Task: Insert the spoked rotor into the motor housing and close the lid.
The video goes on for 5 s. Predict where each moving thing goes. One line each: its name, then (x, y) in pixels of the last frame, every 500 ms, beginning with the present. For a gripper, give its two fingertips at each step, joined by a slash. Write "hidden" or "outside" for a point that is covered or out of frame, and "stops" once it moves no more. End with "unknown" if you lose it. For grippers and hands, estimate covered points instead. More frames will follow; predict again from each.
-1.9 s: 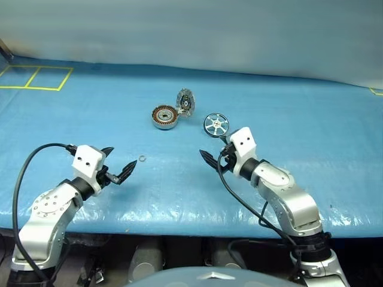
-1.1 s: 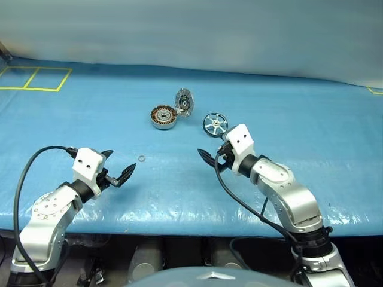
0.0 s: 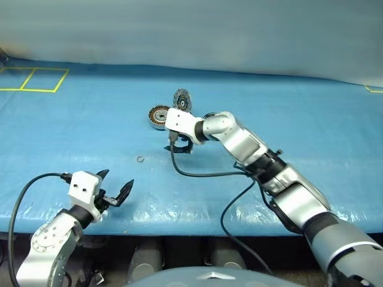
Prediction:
left gripper: (109, 169)/(133, 179) (107, 174)/(133, 182) (109, 155)/(134, 165) (112, 135)/(135, 148) (130, 116)/(146, 134) (150, 109)/(155, 130) (158, 107)/(157, 128) (162, 107)/(160, 128) (166, 111)/(164, 133) (167, 112)/(165, 132) (167, 113)/(165, 128)
right gripper: (164, 148)/(174, 129) (162, 136)/(169, 119) (171, 140)/(183, 123) (180, 143)/(197, 127) (198, 158)/(221, 147) (212, 166)/(239, 159) (218, 168)/(246, 162) (222, 169)/(251, 163) (225, 170)/(253, 165) stops

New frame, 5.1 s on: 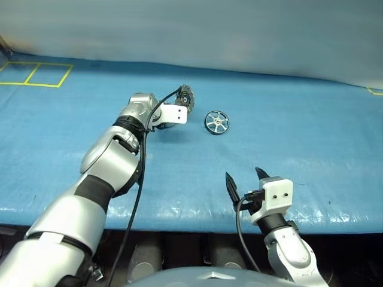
motor housing with copper coils: (166, 116) (167, 117) (169, 122) (172, 138) (181, 155) (187, 158) (193, 159) (199, 160) stops
round metal lid: (185, 99) (186, 100) (188, 108) (191, 118) (197, 135) (207, 142) (218, 146) (229, 150) stops
left gripper: (167, 113)/(165, 127) (168, 114)/(166, 127) (168, 119)/(165, 132) (172, 136)/(171, 150) (178, 155)/(177, 171) (191, 156)/(192, 176) (205, 153)/(210, 177) (219, 149)/(228, 179) (173, 150)/(181, 162) (142, 157)/(148, 161) (144, 149)/(159, 157)
right gripper: (226, 172)/(256, 167) (226, 170)/(256, 166) (220, 161)/(248, 157) (218, 160)/(245, 155) (218, 161)/(245, 156) (220, 162)/(246, 158) (221, 164)/(248, 161) (223, 166)/(249, 163) (223, 178)/(248, 169) (212, 185)/(235, 174) (213, 184)/(236, 174)

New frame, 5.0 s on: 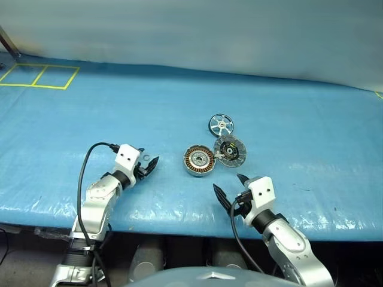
small metal washer: (147, 157) (147, 157) (166, 152) (189, 146) (202, 157) (201, 158) (200, 158) (197, 157) hidden (196, 158) (194, 158)
left gripper: (144, 149)/(159, 157) (144, 151)/(159, 158) (164, 148)/(171, 153) (188, 142)/(191, 148) (202, 155)/(204, 160) (202, 155)/(204, 160) (198, 150)/(204, 168) (181, 152)/(183, 155) (171, 172)/(172, 173) (167, 177)/(168, 179) (168, 176)/(170, 178)
right gripper: (213, 184)/(236, 174) (212, 182)/(236, 172) (212, 185)/(236, 175) (212, 190)/(236, 179) (215, 188)/(240, 179) (217, 187)/(241, 179) (216, 185)/(241, 176) (209, 190)/(233, 180) (192, 161)/(196, 158) stops

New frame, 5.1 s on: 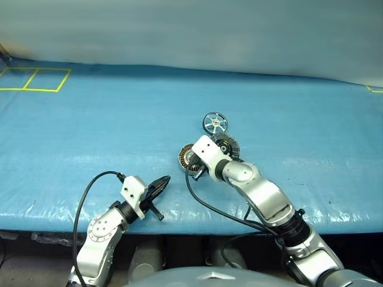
round metal lid: (224, 148) (217, 144) stops
spoked rotor: (215, 123) (215, 123) (215, 123) (216, 123) hidden (215, 122) (214, 121) (214, 121) (213, 121) (213, 120) (235, 106)
right gripper: (191, 160)/(195, 157) (189, 161)/(192, 158) (190, 158)/(194, 155) (193, 151)/(197, 148) (190, 115)/(194, 112) (234, 85)/(239, 81) (203, 114)/(214, 108) (205, 122)/(214, 114) (205, 125)/(214, 116) (208, 125)/(214, 118) (231, 110)/(236, 104)

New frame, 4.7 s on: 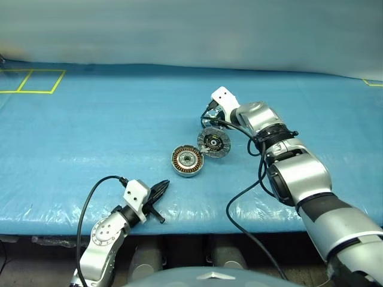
round metal lid: (214, 142) (219, 144) (219, 143) (219, 143) (221, 144) (220, 145) (218, 144) (220, 144) (216, 142) (201, 149) (194, 155)
spoked rotor: (213, 119) (250, 97) (223, 142) (200, 159) (196, 153) (195, 156) (190, 157) stops
left gripper: (169, 180)/(170, 182) (171, 179)/(172, 181) (174, 178)/(175, 180) stops
right gripper: (209, 123)/(214, 117) (246, 102)/(251, 96) (221, 147)/(226, 137) (198, 165)/(204, 154) (194, 160)/(200, 150) (191, 162)/(199, 151) (185, 152)/(195, 141) (259, 132)/(265, 112) (228, 154)/(231, 149) (200, 145)/(203, 142) (188, 150)/(191, 148)

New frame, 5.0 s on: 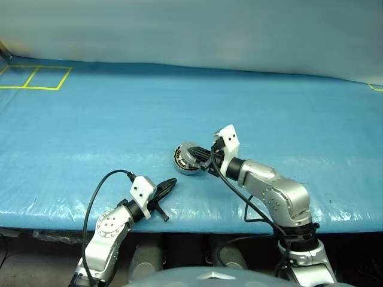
round metal lid: (194, 155) (195, 154) (195, 154) (195, 155) (194, 155) (189, 152) (188, 154) stops
left gripper: (176, 178)/(177, 180) (175, 177)/(177, 179) (177, 178)/(178, 180) (177, 178)/(178, 179) (176, 177)/(178, 179) (176, 177)/(178, 179) (176, 176)/(177, 178) (174, 175)/(175, 177) (172, 173)/(173, 175) stops
right gripper: (188, 150)/(191, 148) (179, 130)/(183, 129) (201, 142)/(211, 138) (196, 152)/(210, 146) (186, 159)/(202, 151) (183, 155)/(198, 147) (181, 157)/(196, 148) (178, 159)/(195, 149) (178, 159)/(194, 150) (179, 159)/(195, 149) (181, 160)/(196, 149)

